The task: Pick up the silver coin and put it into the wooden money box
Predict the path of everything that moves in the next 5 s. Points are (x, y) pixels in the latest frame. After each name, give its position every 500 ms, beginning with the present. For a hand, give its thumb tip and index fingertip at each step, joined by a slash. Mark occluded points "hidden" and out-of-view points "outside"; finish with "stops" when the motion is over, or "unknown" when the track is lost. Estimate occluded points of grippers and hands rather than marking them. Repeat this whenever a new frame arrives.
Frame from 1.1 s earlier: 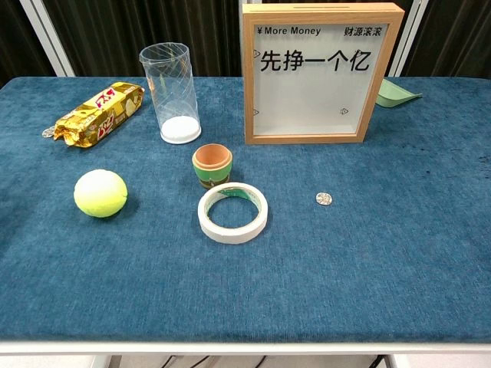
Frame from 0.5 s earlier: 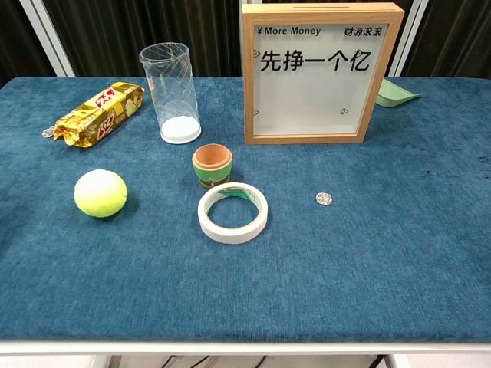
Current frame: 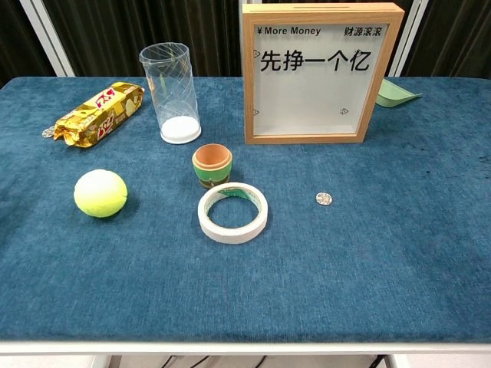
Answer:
right robot hand: outside (398, 186)/(348, 110) (367, 194)/(320, 130) (352, 204)/(314, 159) (346, 208)/(319, 183) (343, 210)/(321, 191) (342, 208)/(322, 193) (340, 208)/(321, 194) (338, 206)/(323, 196) (336, 202)/(329, 198) (335, 200)/(330, 196)

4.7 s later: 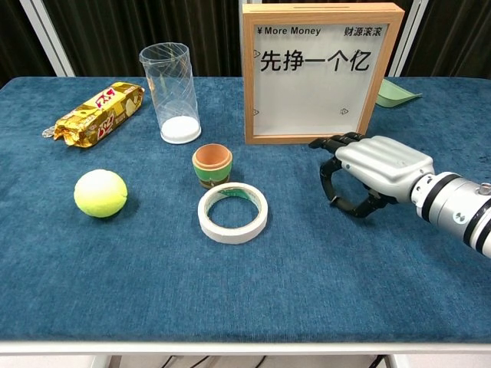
silver coin: (333, 200) (333, 200) (332, 200) (332, 197) (357, 134) hidden hidden hidden (318, 0) (319, 2) (321, 6)
right robot hand: (335, 201)/(332, 199) (335, 199)/(328, 194) (335, 196)/(326, 192) (335, 193)/(332, 196) (362, 133)/(356, 132) outside outside outside (328, 2)/(320, 0) (326, 5)/(319, 0) (326, 9)/(321, 2)

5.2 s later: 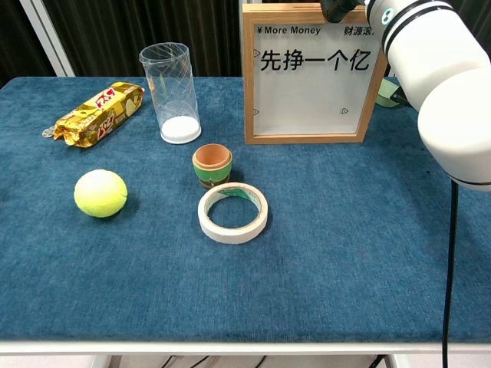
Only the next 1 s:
silver coin: (322, 8) (304, 128) (304, 129)
right robot hand: (326, 10)/(322, 2) (339, 1)/(330, 0) outside

